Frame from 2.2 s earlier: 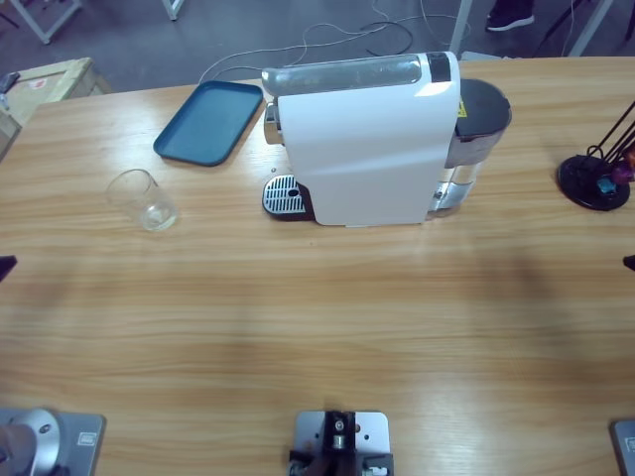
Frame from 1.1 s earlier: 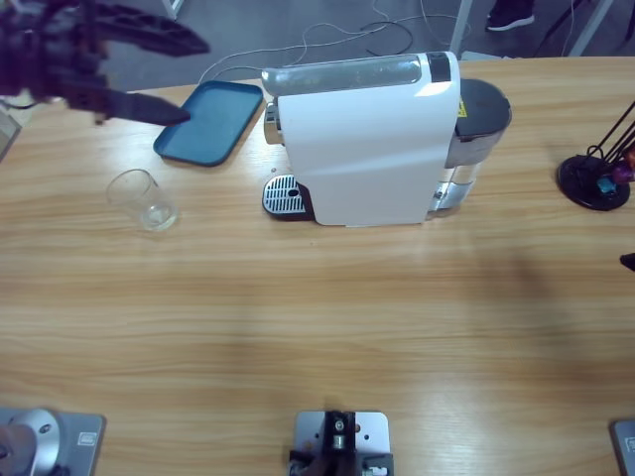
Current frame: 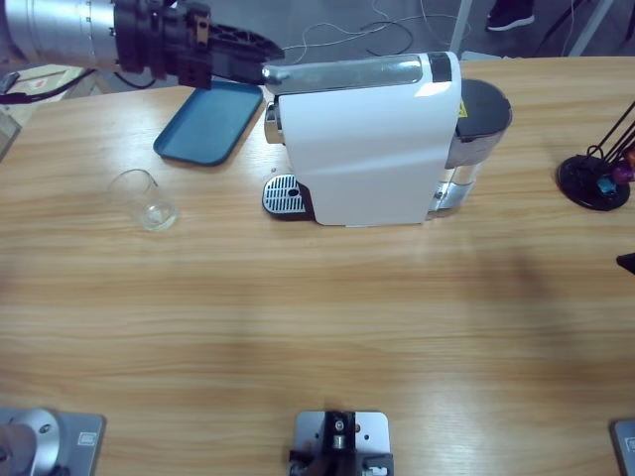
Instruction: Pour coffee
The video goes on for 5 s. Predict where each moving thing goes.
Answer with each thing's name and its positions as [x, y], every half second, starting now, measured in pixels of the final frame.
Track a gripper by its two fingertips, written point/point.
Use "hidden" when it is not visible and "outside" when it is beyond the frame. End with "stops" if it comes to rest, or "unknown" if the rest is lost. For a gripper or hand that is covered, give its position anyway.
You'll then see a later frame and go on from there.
silver coffee machine lever: [343, 74] [373, 56] [403, 37] [415, 30] stops
blue coffee capsule: hidden hidden hidden hidden hidden hidden hidden hidden [474, 17] [327, 34] [298, 52]
left gripper: [276, 79]/[285, 54] [214, 118]/[200, 87] [153, 157]/[116, 120] [127, 181]/[76, 143] [123, 188]/[69, 152] [122, 192]/[68, 158] [125, 200]/[70, 165] [124, 208]/[70, 174] [101, 215]/[49, 179] [79, 240]/[29, 202] [81, 248]/[31, 210]
right gripper: [616, 260]/[633, 222] outside outside outside outside outside outside outside [468, 48]/[473, 12] [334, 60]/[328, 30] [302, 78]/[295, 51]

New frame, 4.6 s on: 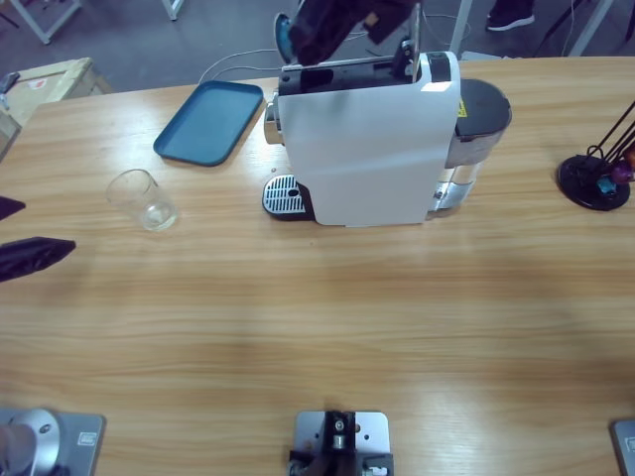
silver coffee machine lever: [415, 30] [415, 30] [415, 30] [415, 30] [415, 30] [401, 29] [368, 31] [342, 57] [342, 73] stops
blue coffee capsule: [291, 38] [300, 55] hidden hidden hidden hidden hidden hidden hidden hidden hidden
left gripper: [75, 244]/[26, 205] [82, 250]/[32, 211] [87, 255]/[37, 216] [85, 256]/[35, 216] [70, 248]/[21, 208] [62, 254]/[14, 213] [50, 269]/[4, 227] [47, 275]/[1, 232] [41, 269]/[0, 227] [42, 208]/[0, 172] [106, 189]/[68, 174]
right gripper: [301, 62]/[292, 35] [303, 82]/[296, 55] [303, 90]/[301, 64] [359, 74]/[359, 58] outside outside outside [301, 61]/[301, 55] [301, 77]/[301, 70] [377, 76]/[378, 68] [506, 135]/[511, 128]

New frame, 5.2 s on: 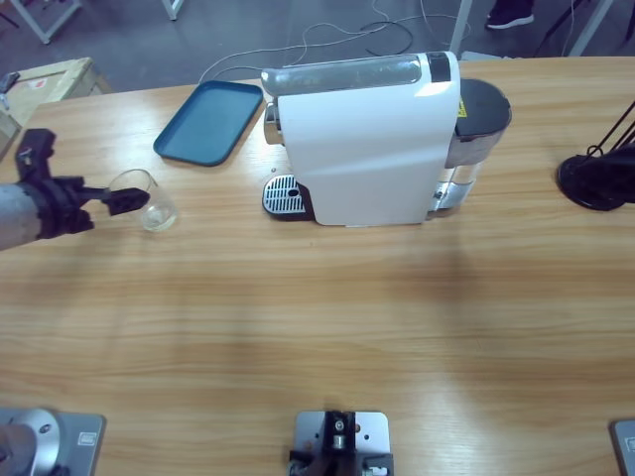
clear glass cup: [142, 200] [145, 199] [150, 203] [172, 169] [225, 166] [261, 174] [272, 178] stops
left gripper: [149, 196]/[114, 192] [183, 198]/[154, 197] [182, 202]/[152, 205] [205, 184]/[179, 151] [255, 187]/[236, 144] [287, 194]/[273, 152] [289, 192]/[276, 148] [253, 180]/[235, 129] [180, 178]/[139, 131] [173, 190]/[131, 148] [172, 198]/[129, 160]
right gripper: [568, 177]/[573, 171] [574, 194]/[578, 189] [583, 212]/[586, 207] outside outside outside outside outside outside [440, 26]/[438, 21] [442, 36]/[440, 31]

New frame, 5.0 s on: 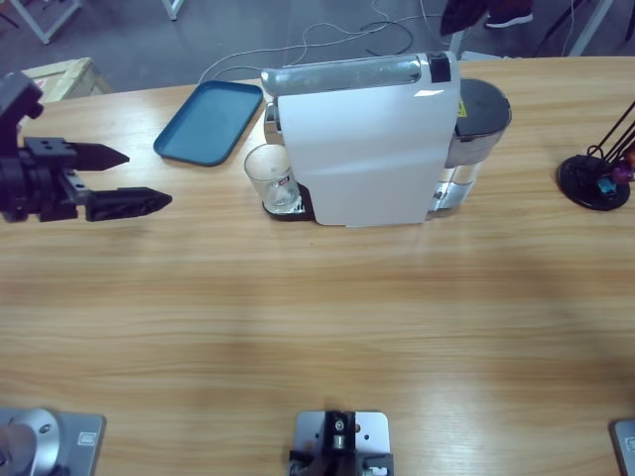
left gripper: [172, 198]/[129, 160] [174, 198]/[131, 160] [174, 200]/[131, 162] [171, 199]/[129, 160] [169, 197]/[127, 160] [167, 196]/[124, 160] [164, 194]/[121, 159] [163, 209]/[121, 172] [160, 227]/[120, 187] stops
right gripper: [442, 36]/[440, 31] [440, 46]/[437, 42] [439, 54]/[437, 49] [418, 26]/[416, 21] [411, 26]/[409, 21] [413, 46]/[411, 40] [459, 86]/[457, 79] [531, 175]/[530, 170] [553, 220]/[554, 216] stops

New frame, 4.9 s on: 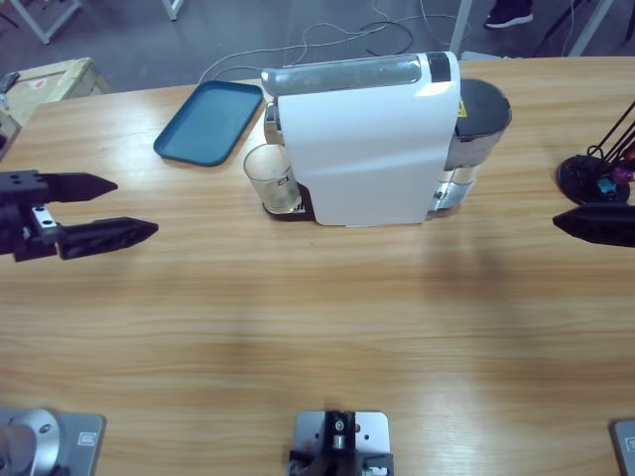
clear glass cup: [273, 178] [273, 178] [273, 178] [273, 178] [273, 178] [273, 178] [273, 178] [247, 158] [202, 96] [193, 94] [193, 105]
left gripper: [158, 227]/[117, 186] [158, 226]/[117, 185] [157, 229]/[118, 188] [210, 193]/[178, 149] [249, 172]/[222, 128] [268, 177]/[244, 136] [286, 182]/[266, 144] [266, 157]/[244, 129] [222, 81]/[198, 72] [213, 77]/[189, 71] [214, 88]/[189, 80]
right gripper: [553, 222]/[554, 218] [553, 221]/[554, 217] [552, 223]/[553, 219] [557, 243]/[558, 239] [557, 254]/[557, 250] [548, 251]/[548, 247] [538, 248]/[539, 244] [535, 248]/[535, 244] [533, 250]/[533, 246] stops

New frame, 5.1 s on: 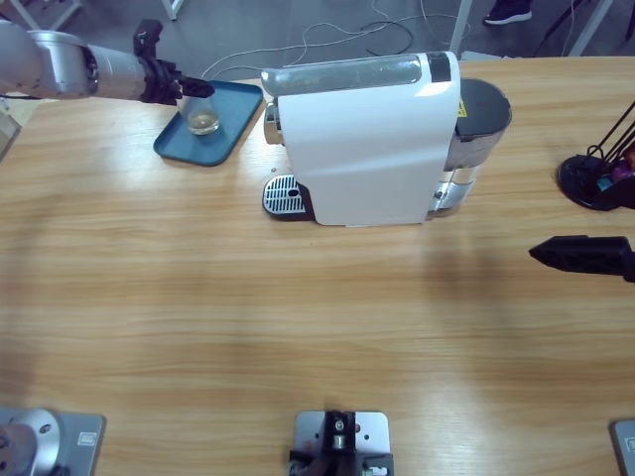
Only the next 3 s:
left gripper: [214, 90]/[189, 81] [173, 53]/[143, 42] [125, 165]/[90, 139] [105, 262]/[68, 223] [107, 294]/[73, 248] [86, 313]/[53, 266] [34, 302]/[7, 250]
right gripper: [529, 253]/[530, 249] [549, 242]/[550, 238] [578, 245]/[579, 240] [593, 250]/[594, 247] [599, 254]/[600, 250] [613, 260]/[615, 256] [615, 258]/[616, 253]

